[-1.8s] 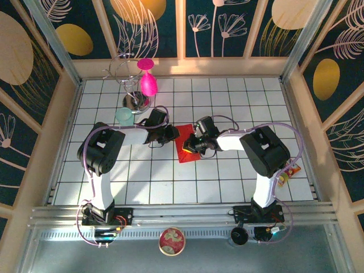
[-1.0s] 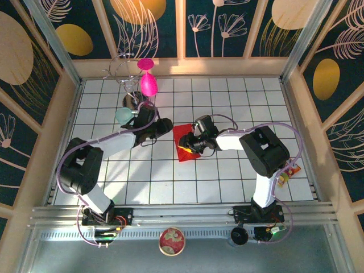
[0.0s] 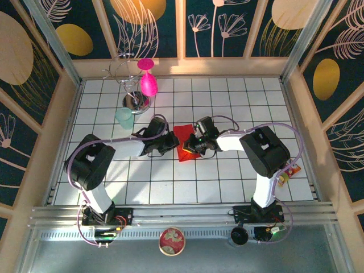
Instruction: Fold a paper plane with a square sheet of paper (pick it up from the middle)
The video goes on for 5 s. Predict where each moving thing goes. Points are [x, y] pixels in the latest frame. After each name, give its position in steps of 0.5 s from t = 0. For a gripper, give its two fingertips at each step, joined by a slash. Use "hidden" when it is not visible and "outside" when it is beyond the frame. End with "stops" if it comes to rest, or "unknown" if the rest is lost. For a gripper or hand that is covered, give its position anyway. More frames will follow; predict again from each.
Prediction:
robot's left gripper: [178, 143]/[178, 143] [180, 143]/[180, 143] [179, 145]/[179, 145] [179, 145]/[179, 145] [183, 141]/[183, 141] [187, 146]/[187, 146] [183, 154]/[183, 154] [187, 149]/[187, 149] [184, 153]/[184, 153] [181, 157]/[181, 157] [175, 159]/[175, 159]

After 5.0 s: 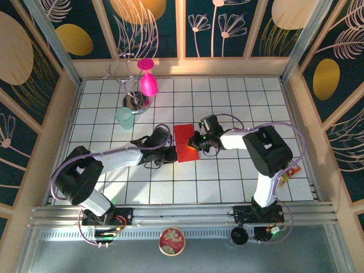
robot's left gripper: [175, 158]/[175, 158] [181, 155]/[181, 155] [180, 156]/[180, 156] [180, 157]/[180, 157] [179, 156]/[179, 156] [178, 147]/[183, 145] [181, 145]/[185, 144] [178, 149]/[182, 147] stops
robot's right gripper: [188, 145]/[188, 145] [188, 145]/[188, 145] [184, 146]/[184, 146] [187, 146]/[187, 146] [203, 134]/[204, 135] [195, 144]/[200, 147] [194, 146]/[199, 149] [193, 146]/[197, 149] [191, 146]/[194, 149] [189, 144]/[191, 146] [188, 143]/[190, 145]

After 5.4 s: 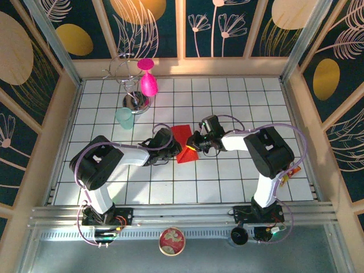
red folded paper: [184, 144] [184, 139] [182, 131] [181, 126] [183, 125] [183, 125] [180, 126] [172, 124] [169, 130] [177, 138] [177, 138]
robot's left gripper: [178, 149]/[180, 148] [170, 144]/[176, 140] [167, 138]/[175, 131] [176, 138]/[181, 133] [178, 136]/[180, 134] [179, 136]/[180, 135] [178, 136]/[178, 136] [171, 123]/[171, 123] [168, 138]/[168, 138] [178, 145]/[186, 147] [156, 141]/[171, 137]
robot's right gripper: [186, 144]/[187, 145] [186, 136]/[186, 136] [187, 126]/[187, 126] [185, 126]/[185, 126] [186, 127]/[186, 127] [188, 127]/[188, 128] [197, 125]/[200, 128] [217, 123]/[222, 126] [224, 129]/[230, 133] [226, 131]/[232, 135] [186, 140]/[191, 141]

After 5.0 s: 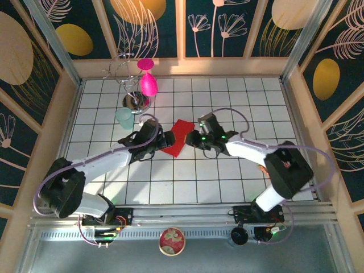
red folded paper: [177, 138] [179, 139] [183, 140] stops
robot's left gripper: [157, 141]/[171, 137] [143, 151]/[158, 143] [151, 151]/[167, 144] [166, 155]/[177, 150] [171, 157]/[176, 154] [174, 157]/[178, 154] [178, 146]/[181, 144] [176, 146]/[180, 144] [176, 147]/[180, 145] [178, 143]/[179, 143] [177, 142]/[177, 142]
robot's right gripper: [187, 140]/[192, 141] [174, 146]/[178, 147] [185, 152]/[190, 151] [190, 144]/[194, 145] [191, 147]/[194, 149] [191, 147]/[194, 148] [191, 147]/[194, 148] [191, 147]/[194, 148] [191, 147]/[194, 148] [191, 146]/[195, 147] [179, 141]/[189, 136]

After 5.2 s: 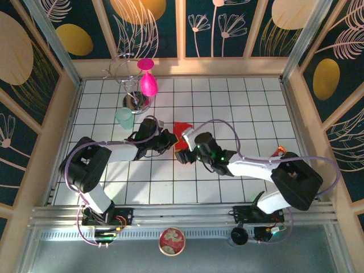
red folded paper: [184, 140] [184, 140] [184, 140] [184, 140] [181, 146] stops
robot's left gripper: [178, 140]/[178, 140] [178, 140]/[178, 140] [178, 140]/[178, 140] [178, 140]/[178, 140] [167, 139]/[173, 133] [174, 135]/[180, 132] [178, 144]/[181, 143] stops
robot's right gripper: [176, 151]/[187, 142] [178, 156]/[187, 146] [180, 152]/[186, 145] [179, 152]/[182, 149] [179, 152]/[179, 152] [180, 159]/[180, 159] [183, 161]/[183, 161] [186, 156]/[186, 156] [187, 153]/[188, 153] stops

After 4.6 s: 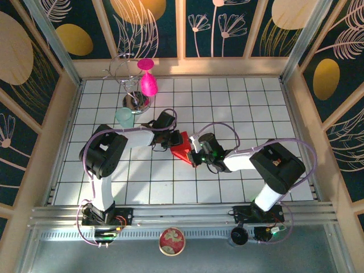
robot's left gripper: [179, 143]/[181, 142] [178, 142]/[181, 142] [174, 141]/[179, 139] [178, 148]/[180, 147] [178, 151]/[179, 151] stops

